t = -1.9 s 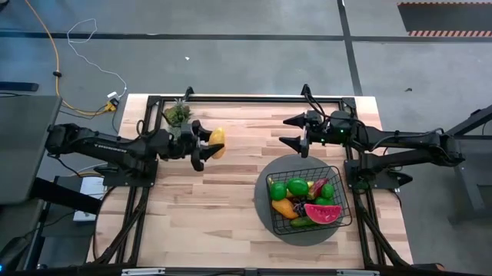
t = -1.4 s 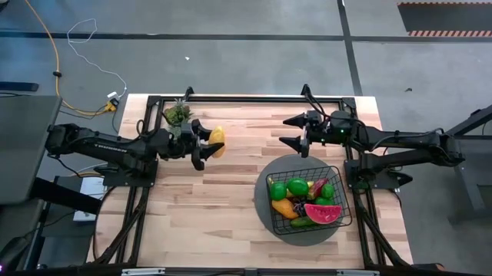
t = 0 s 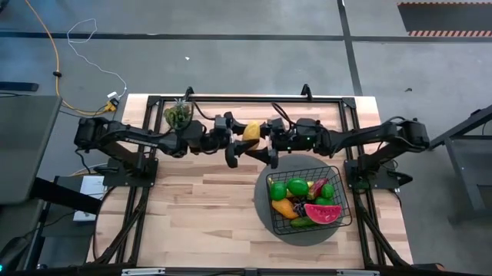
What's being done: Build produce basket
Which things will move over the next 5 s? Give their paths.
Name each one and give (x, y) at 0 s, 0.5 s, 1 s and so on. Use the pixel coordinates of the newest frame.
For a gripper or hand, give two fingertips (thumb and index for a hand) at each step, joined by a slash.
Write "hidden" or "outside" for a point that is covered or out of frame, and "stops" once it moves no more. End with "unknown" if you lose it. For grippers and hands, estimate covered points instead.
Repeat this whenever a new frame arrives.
yellow mango: (251, 136) (253, 137) (254, 137) (262, 133) (271, 128) (283, 129) (297, 132) (297, 132) (299, 152) (314, 179) (317, 186)
robot's left gripper: (258, 129)/(259, 141) (259, 131)/(261, 142) (260, 132)/(261, 143) (259, 131)/(261, 144) (240, 122)/(242, 136) (217, 125)/(221, 138) stops
robot's right gripper: (245, 152)/(245, 135) (243, 154)/(244, 138) (244, 152)/(244, 142) (244, 151)/(244, 142) (257, 142)/(258, 132) (274, 145)/(275, 135) (285, 144)/(285, 134) (285, 144)/(285, 134) (288, 159)/(285, 151) (320, 197)/(321, 188) (323, 200)/(327, 191)

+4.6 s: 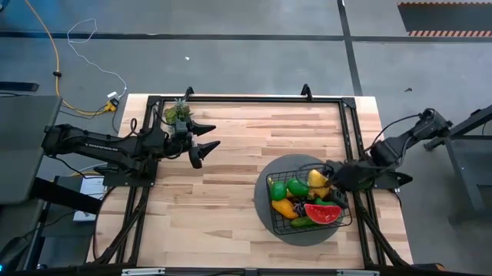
yellow mango: (318, 184) (316, 187) (314, 190) (312, 194) stops
robot's left gripper: (216, 128)/(220, 142) (216, 128)/(220, 142) (216, 128)/(220, 142) (216, 128)/(220, 142) (216, 127)/(220, 141) (216, 126)/(219, 140) (216, 127)/(220, 141) (216, 127)/(220, 141) (216, 127)/(220, 141) (218, 137)/(219, 142) (207, 142)/(207, 142)
robot's right gripper: (323, 199)/(324, 190) (323, 201)/(327, 193) (319, 204)/(324, 195) (318, 199)/(320, 186) (307, 173)/(306, 158) (294, 149)/(291, 132) (297, 145)/(291, 131) (292, 145)/(290, 127) stops

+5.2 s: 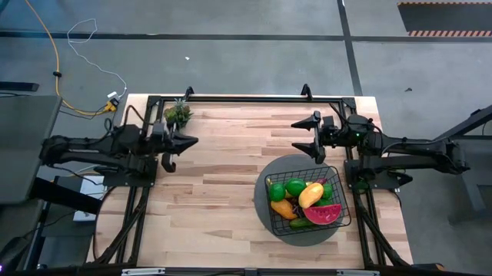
robot's left gripper: (199, 140)/(199, 140) (193, 147)/(193, 147) stops
robot's right gripper: (291, 143)/(291, 126) (291, 143)/(290, 127) (291, 142)/(290, 127) (292, 140)/(292, 127) (312, 138)/(312, 137) (313, 152)/(313, 152) (316, 152)/(316, 152) (309, 155)/(309, 155) stops

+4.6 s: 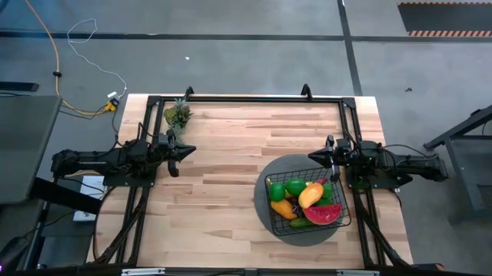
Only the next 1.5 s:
human hand: outside (1, 238)/(15, 235) (0, 250)/(9, 242) (0, 252)/(8, 244)

